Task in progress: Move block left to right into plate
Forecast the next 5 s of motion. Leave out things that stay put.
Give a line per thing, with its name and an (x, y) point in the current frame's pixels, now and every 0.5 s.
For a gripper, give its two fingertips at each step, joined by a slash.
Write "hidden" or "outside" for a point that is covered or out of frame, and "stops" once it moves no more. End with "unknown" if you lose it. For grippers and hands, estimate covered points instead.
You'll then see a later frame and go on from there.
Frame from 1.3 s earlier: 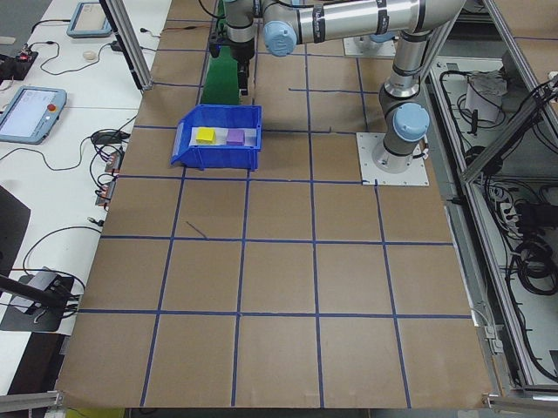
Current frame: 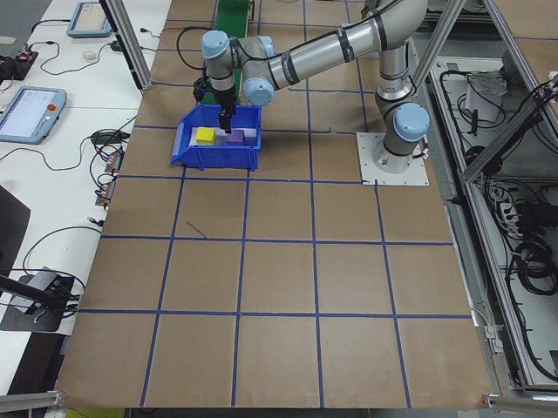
purple block: (235, 137) (233, 133) (230, 130) (228, 127) (224, 111) (220, 94) (218, 88) (218, 86) (219, 81) (220, 75) (221, 71)
right gripper: (228, 133)/(228, 125) (226, 132)/(227, 123) (225, 130)/(226, 122) (223, 129)/(225, 121) (220, 113)/(222, 106) (217, 96)/(219, 89) (216, 86)/(218, 79) (212, 94)/(213, 86) (205, 113)/(206, 105) (202, 132)/(203, 123) (200, 142)/(202, 132)

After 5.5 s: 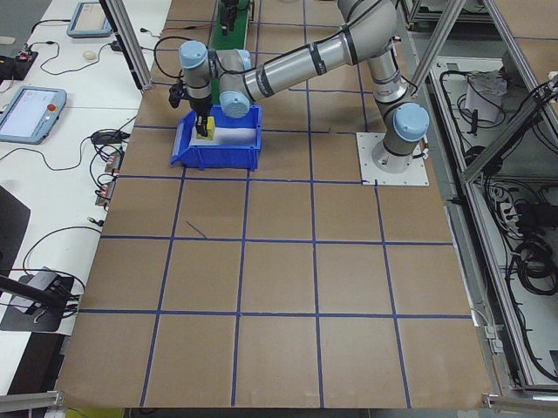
purple block: hidden (222, 61) hidden hidden hidden (225, 43) hidden hidden hidden hidden hidden
yellow block: (205, 128) (217, 90) (218, 86) (218, 87) (220, 86) (221, 83) (221, 79) (222, 73) (223, 68) (224, 63) (225, 58)
right gripper: (202, 136)/(204, 126) (216, 98)/(217, 90) (218, 94)/(219, 86) (220, 92)/(221, 84) (232, 80)/(233, 72) (246, 71)/(247, 64) (262, 67)/(263, 60) (270, 65)/(270, 58) (275, 63)/(275, 56) stops
left gripper: (225, 36)/(231, 30) (224, 37)/(230, 32) (224, 39)/(230, 34) (224, 41)/(230, 35) (223, 46)/(228, 39) (223, 49)/(227, 41) outside outside outside outside outside

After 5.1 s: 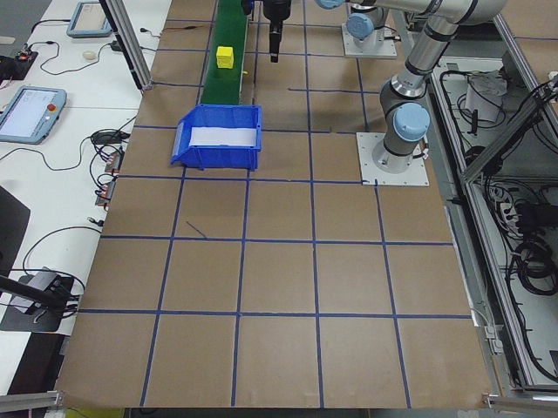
yellow block: (225, 57) (225, 52) (226, 48) (227, 43) (228, 37) (230, 30) (232, 23) hidden hidden hidden hidden

